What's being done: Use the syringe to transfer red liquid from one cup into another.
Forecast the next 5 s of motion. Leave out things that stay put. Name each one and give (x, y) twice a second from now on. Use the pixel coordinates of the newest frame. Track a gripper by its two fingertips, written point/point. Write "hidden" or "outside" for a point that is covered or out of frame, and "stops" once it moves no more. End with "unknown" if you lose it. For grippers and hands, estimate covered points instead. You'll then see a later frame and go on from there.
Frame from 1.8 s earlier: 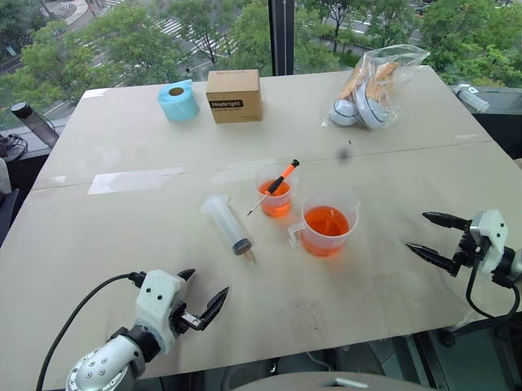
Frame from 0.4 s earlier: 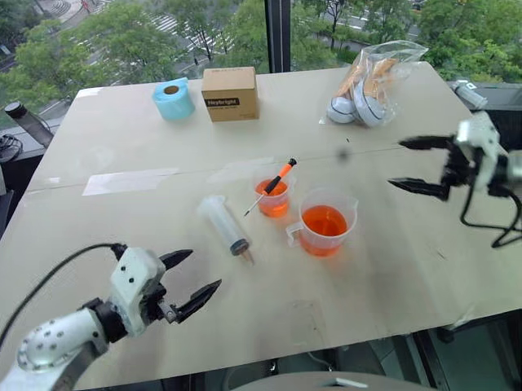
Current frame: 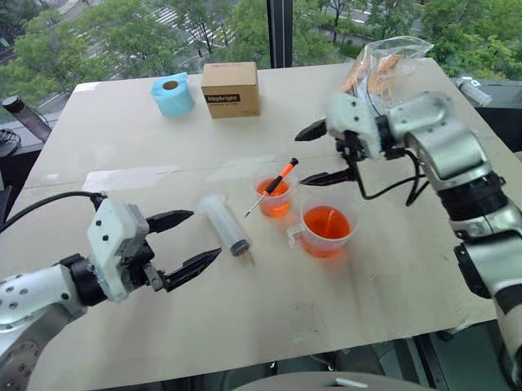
orange and black screwdriver: (272, 186) (272, 186) (272, 186) (267, 184) (262, 182) (261, 182) (262, 181) (258, 180) (257, 177) (313, 141) (399, 151)
left gripper: (194, 213)/(222, 248) (198, 210)/(228, 244) (199, 204)/(231, 238) (198, 203)/(231, 237) (197, 204)/(229, 238) (198, 205)/(230, 239) (197, 203)/(229, 236) (197, 208)/(229, 241) (197, 207)/(229, 240) (207, 184)/(239, 218) (232, 166)/(258, 202)
right gripper: (294, 139)/(299, 182) (277, 143)/(281, 182) (265, 146)/(269, 184) (261, 151)/(266, 186) (261, 162)/(265, 186) (261, 168)/(264, 186) (260, 169)/(263, 186) (260, 172)/(262, 183) (260, 172)/(263, 181) (313, 138)/(316, 146) (397, 149)/(398, 156)

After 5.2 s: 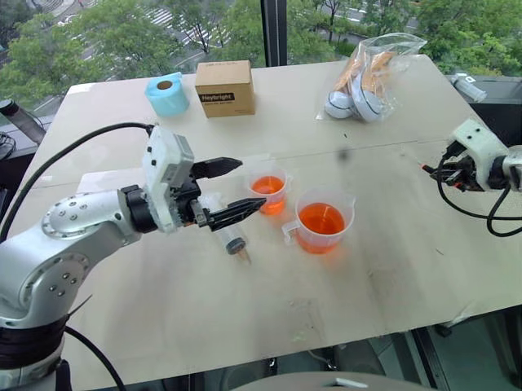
orange and black screwdriver: (433, 172) (434, 194) (436, 195) stops
large clear plastic syringe: (227, 226) (227, 226) (227, 226) (227, 226) (229, 222) (214, 210) (203, 146) (313, 94) (335, 136) (352, 172) (348, 181)
left gripper: (243, 163)/(267, 200) (214, 173)/(250, 195) (202, 187)/(237, 200) (189, 200)/(223, 205) (209, 211)/(236, 209) (203, 202)/(223, 197) (192, 125)/(217, 123) (304, 54)/(344, 60) (332, 102)/(366, 115) (354, 143)/(383, 161) (349, 154)/(378, 173)
right gripper: (431, 170)/(430, 177) (409, 138)/(392, 168) (391, 134)/(385, 172) (373, 129)/(377, 177) (371, 129)/(380, 184) (372, 129)/(376, 183) (376, 120)/(376, 170) (400, 97)/(392, 139) (400, 99)/(387, 139) (393, 105)/(378, 142) (390, 109)/(375, 145)

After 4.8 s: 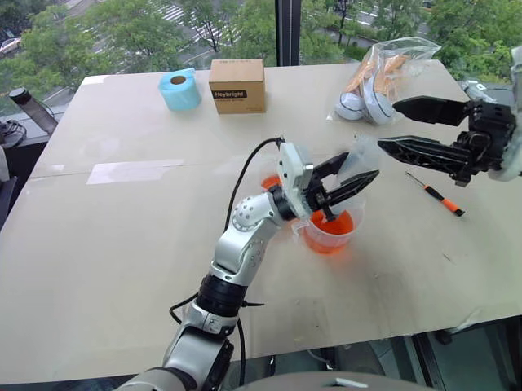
large clear plastic syringe: (349, 178) (347, 184) (346, 186) (346, 187) (347, 187) (348, 185) (349, 182) (350, 181) (350, 169) (336, 81) (288, 115)
left gripper: (351, 152)/(379, 171) (347, 158)/(375, 177) (347, 160)/(375, 179) (347, 161)/(375, 180) (348, 161)/(375, 180) (349, 160)/(376, 178) (349, 160)/(376, 178) (348, 160)/(375, 179) (344, 151)/(374, 168) (321, 62)/(362, 73) (279, 95)/(309, 103)
right gripper: (392, 105)/(377, 143) (387, 116)/(372, 148) (375, 136)/(364, 159) (369, 146)/(361, 163) (369, 147)/(360, 163) (371, 144)/(363, 159) (374, 138)/(367, 153) (387, 124)/(376, 140) (425, 81)/(413, 96) (423, 64)/(411, 77) (374, 36)/(365, 44)

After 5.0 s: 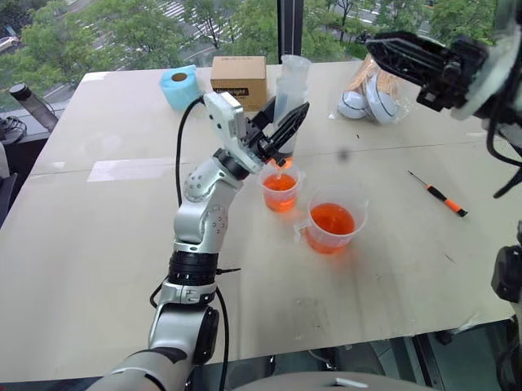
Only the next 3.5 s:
large clear plastic syringe: (288, 115) (292, 125) (294, 132) (291, 133) (290, 133) (226, 83) (207, 152) (197, 230)
left gripper: (279, 95)/(309, 103) (284, 106)/(313, 114) (287, 113)/(314, 121) (284, 110)/(312, 118) (281, 103)/(311, 111) (212, 53)/(248, 60) (193, 110)/(228, 121) (187, 180)/(221, 197)
right gripper: (374, 36)/(365, 44) (325, 57)/(319, 64) (294, 75)/(291, 81) (292, 82)/(289, 88) (288, 82)/(285, 88) (376, 94)/(371, 97) (401, 153)/(391, 163) (410, 206)/(391, 231)

